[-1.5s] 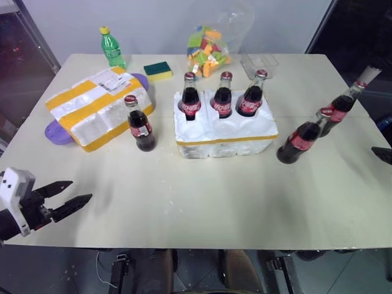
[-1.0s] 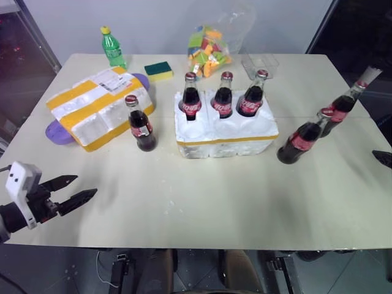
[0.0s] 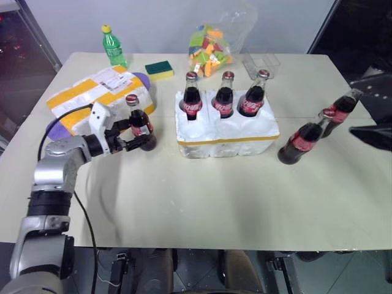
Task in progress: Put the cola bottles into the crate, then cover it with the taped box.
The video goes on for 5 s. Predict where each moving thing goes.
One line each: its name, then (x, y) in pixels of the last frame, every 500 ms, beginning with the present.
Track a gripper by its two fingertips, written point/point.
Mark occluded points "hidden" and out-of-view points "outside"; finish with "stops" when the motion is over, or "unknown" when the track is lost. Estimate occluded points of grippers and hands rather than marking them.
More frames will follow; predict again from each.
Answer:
glass cola bottle: (140, 126) (141, 108) (141, 90) (173, 89) (194, 111) (193, 119) (192, 120) stops
glass cola bottle: (303, 138) (305, 138) (307, 139) (306, 138) (304, 137) (304, 137) (304, 137) (304, 137) (310, 134) (286, 83) (242, 99)
left gripper: (135, 121)/(152, 137) (141, 106)/(158, 123) (147, 91)/(164, 108) (180, 90)/(194, 107) (200, 110)/(208, 127) (194, 104)/(201, 125) (190, 103)/(197, 129) (199, 119)/(203, 151) (200, 123)/(205, 154) (185, 114)/(194, 143) (176, 113)/(188, 139)
right gripper: (349, 129)/(350, 84) (327, 139)/(331, 97) (305, 149)/(312, 110) (304, 146)/(316, 112) (305, 143)/(322, 114) (304, 153)/(327, 132) (299, 152)/(324, 137) (288, 142)/(311, 129) (287, 134)/(309, 123) (257, 91)/(281, 81) (219, 112)/(238, 100)

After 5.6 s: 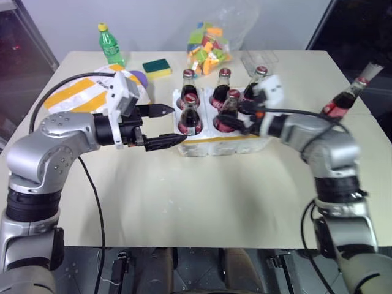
glass cola bottle: (228, 117) (229, 117) (227, 117) (224, 116) (219, 115) (225, 116) (225, 116) (227, 116) (229, 116) stops
glass cola bottle: (335, 108) (340, 109) (337, 108) (339, 91) (344, 64) (272, 87) (255, 112) (259, 115) (262, 116) stops
white foam box with yellow tape: (96, 106) (101, 105) (98, 106) (95, 107) (90, 108) (95, 106) (95, 106) (98, 106) (101, 105) (101, 105) (110, 87)
left gripper: (175, 110)/(187, 137) (176, 108)/(188, 136) (178, 106)/(191, 134) (180, 105)/(192, 134) (183, 105)/(194, 135) (187, 108)/(198, 139) (186, 107)/(197, 137) (117, 119)/(132, 145) (51, 131)/(70, 152) (64, 124)/(77, 139) (70, 102)/(74, 109)
right gripper: (216, 117)/(238, 104) (284, 108)/(305, 96) (318, 107)/(339, 95) (321, 93)/(341, 81) (319, 70)/(339, 60) (252, 99)/(271, 89) (237, 123)/(256, 107) (263, 126)/(279, 104) (291, 133)/(303, 105) (294, 151)/(301, 116) (297, 152)/(308, 117)

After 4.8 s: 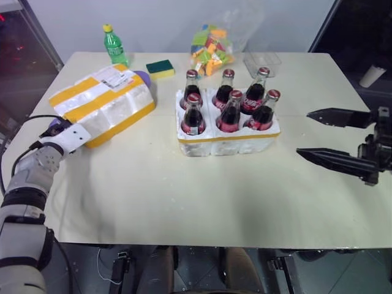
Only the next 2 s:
white foam box with yellow tape: (101, 105) (124, 58) (206, 50) (234, 81) (234, 96)
left gripper: (67, 123)/(72, 130) (73, 72)/(77, 79) (137, 57)/(139, 66) (173, 73)/(173, 81) (141, 100)/(152, 126)
right gripper: (296, 150)/(306, 115) (298, 154)/(311, 121) (295, 152)/(309, 122) (292, 146)/(308, 118) (296, 152)/(313, 125)

